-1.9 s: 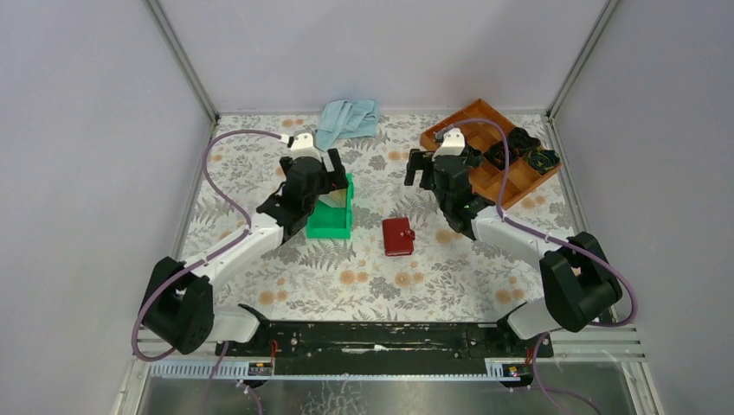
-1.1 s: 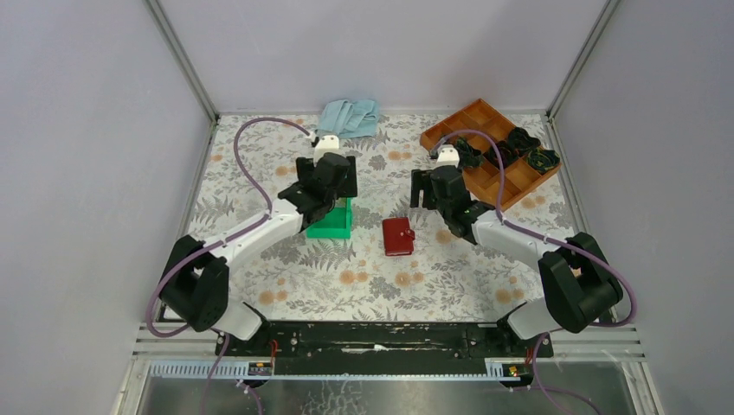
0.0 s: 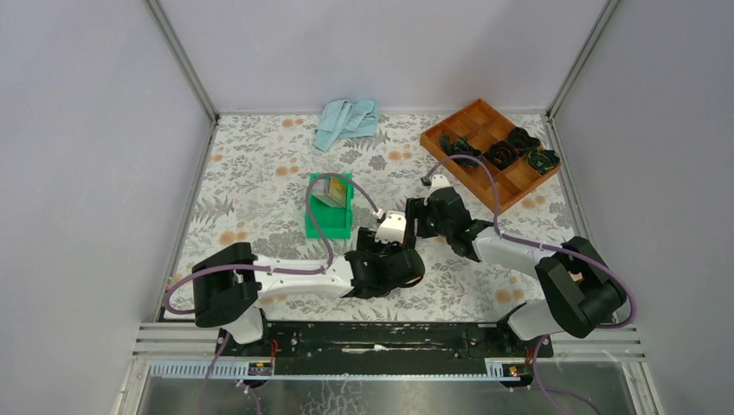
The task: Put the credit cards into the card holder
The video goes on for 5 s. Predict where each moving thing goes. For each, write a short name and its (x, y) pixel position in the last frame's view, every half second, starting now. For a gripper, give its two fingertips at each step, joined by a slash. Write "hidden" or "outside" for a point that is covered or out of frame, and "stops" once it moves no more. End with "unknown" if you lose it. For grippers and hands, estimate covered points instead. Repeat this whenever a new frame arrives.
robot's left gripper: (371, 247)/(401, 253) (367, 248)/(397, 252) (363, 250)/(393, 254) (366, 251)/(396, 255) (379, 244)/(408, 253) (388, 245)/(416, 257) (386, 240)/(414, 251) (375, 234)/(403, 242) (375, 235)/(403, 243) (377, 234)/(400, 241) (376, 228)/(399, 234)
robot's right gripper: (400, 225)/(419, 222) (403, 229)/(418, 227) (411, 228)/(421, 227) (417, 228)/(428, 227) (427, 231)/(428, 231) stops

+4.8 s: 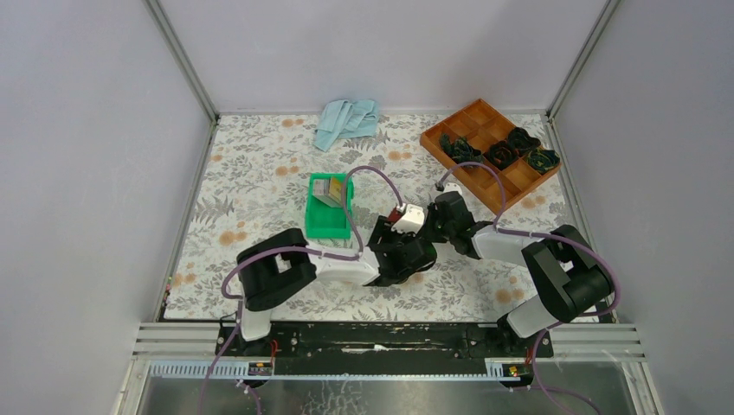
robot's left gripper: (377, 229)/(400, 235) (372, 225)/(396, 231) (361, 214)/(386, 217) (358, 210)/(382, 214) (359, 211)/(382, 216) (361, 215)/(383, 220) stops
robot's right gripper: (423, 231)/(424, 231) (424, 230)/(424, 230) (428, 230)/(428, 230) (432, 234)/(432, 234) (435, 235)/(435, 235) (435, 231)/(438, 231) (435, 230)/(440, 230) (432, 225)/(435, 225) (426, 224)/(428, 225) stops

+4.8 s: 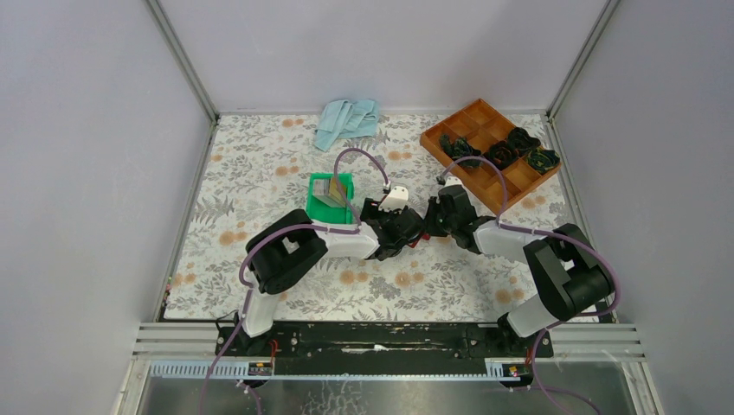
robot's left gripper: (363, 217)/(384, 221) (363, 217)/(384, 221) (363, 217)/(384, 221) (364, 218)/(385, 221) (365, 219)/(386, 223) (366, 221)/(386, 224) (369, 225)/(389, 229) (372, 229)/(392, 233) stops
robot's right gripper: (421, 225)/(423, 225) (421, 226)/(425, 226) (419, 226)/(424, 226) (417, 225)/(422, 226) (415, 223)/(421, 224) (414, 222)/(419, 223) (413, 220)/(419, 221) (413, 216)/(419, 217) (411, 219)/(415, 220) (407, 219)/(411, 220) (404, 218)/(410, 220)

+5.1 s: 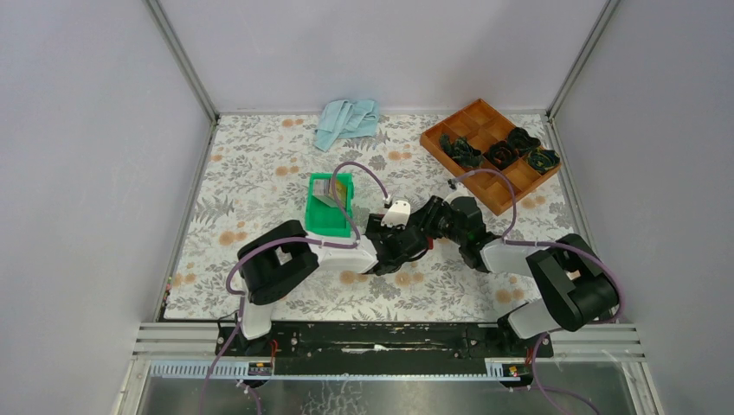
robot's left gripper: (372, 234)/(392, 238) (371, 235)/(392, 239) (369, 233)/(391, 237) (374, 225)/(397, 229) (372, 226)/(393, 230) (374, 227)/(395, 231) (373, 230)/(394, 234) (371, 231)/(392, 235) (371, 231)/(391, 235) (369, 230)/(390, 234) (367, 218)/(393, 221)
robot's right gripper: (404, 219)/(409, 221) (399, 222)/(404, 224) (400, 225)/(405, 228) (402, 226)/(407, 228) (404, 226)/(409, 229) (406, 228)/(410, 230) (412, 228)/(418, 230) (423, 220)/(430, 222) (415, 225)/(421, 226) stops

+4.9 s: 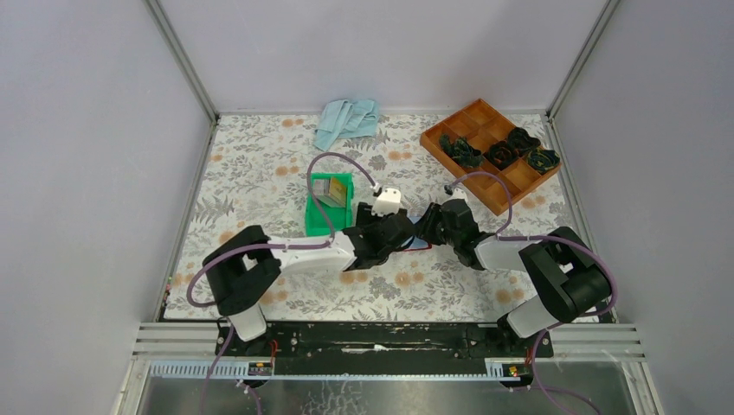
robot's left gripper: (367, 222)/(392, 226) (322, 177)/(351, 173) (314, 174)/(338, 170) (315, 181)/(337, 177) (319, 179)/(341, 178) (321, 182)/(340, 183) (321, 181)/(339, 183) (321, 184)/(336, 186) (324, 185)/(333, 186) stops

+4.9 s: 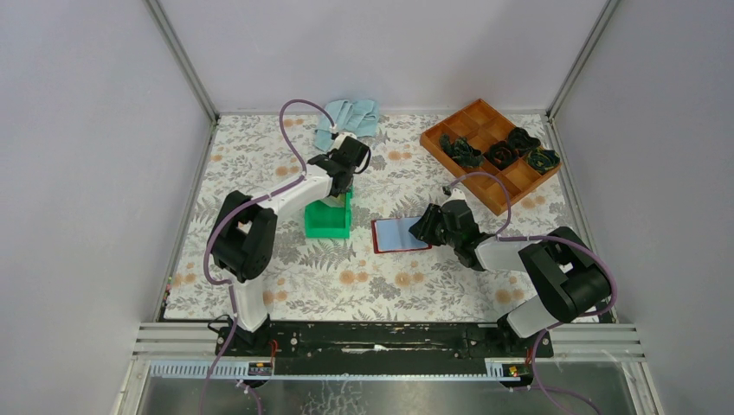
orange credit card: (337, 191) (337, 191) (334, 191) (330, 189) (342, 185) (368, 200) (384, 224) (388, 231) (389, 232) (389, 233) (392, 228)
robot's left gripper: (327, 184)/(330, 184) (327, 181)/(330, 181) (330, 180)/(330, 180) (328, 173)/(328, 173) (338, 169)/(338, 169) (365, 188)/(365, 188) (378, 215)/(378, 215) (382, 218)/(382, 218) (383, 220)/(383, 220) (383, 220)/(383, 220) (370, 199)/(383, 201)
robot's right gripper: (410, 229)/(417, 230) (410, 229)/(417, 230) (410, 229)/(417, 230) (410, 229)/(417, 230) (412, 221)/(424, 222) (411, 214)/(424, 209) (403, 222)/(413, 213) (398, 229)/(403, 221) (397, 229)/(398, 226) stops

